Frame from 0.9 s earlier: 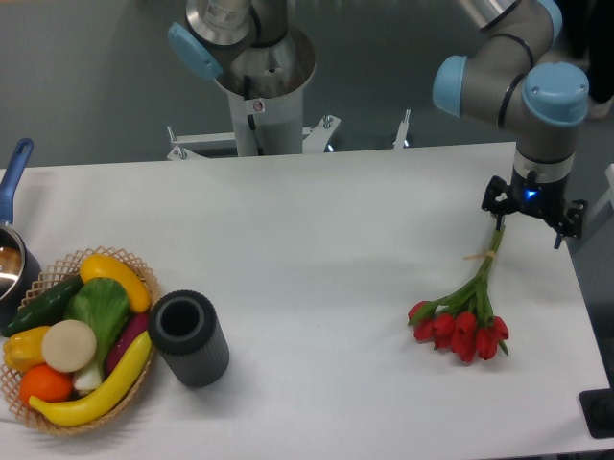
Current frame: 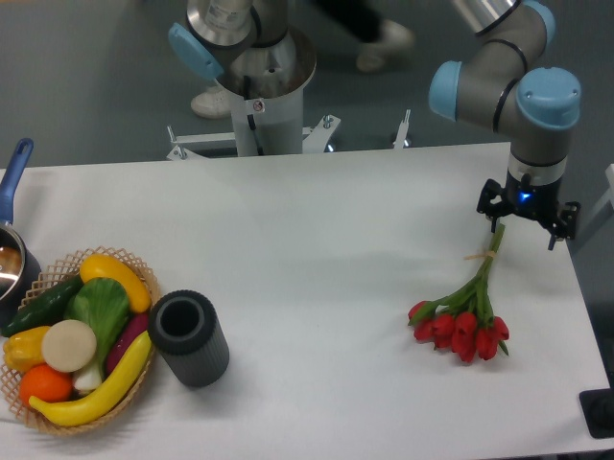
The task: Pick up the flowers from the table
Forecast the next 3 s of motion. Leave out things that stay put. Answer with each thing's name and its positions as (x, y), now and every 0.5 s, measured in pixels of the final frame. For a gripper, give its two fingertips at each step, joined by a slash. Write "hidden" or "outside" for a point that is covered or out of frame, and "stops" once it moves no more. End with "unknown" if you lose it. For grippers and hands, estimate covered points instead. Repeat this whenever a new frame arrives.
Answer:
bunch of red tulips: (464, 309) (464, 309) (465, 308) (465, 308) (466, 308) (476, 303) (495, 293)
robot gripper: (493, 232)/(551, 249) (486, 241)/(543, 258) (483, 249)/(531, 264) (483, 257)/(516, 267) (483, 265)/(501, 271) (492, 262)/(504, 266) (509, 250)/(521, 254)

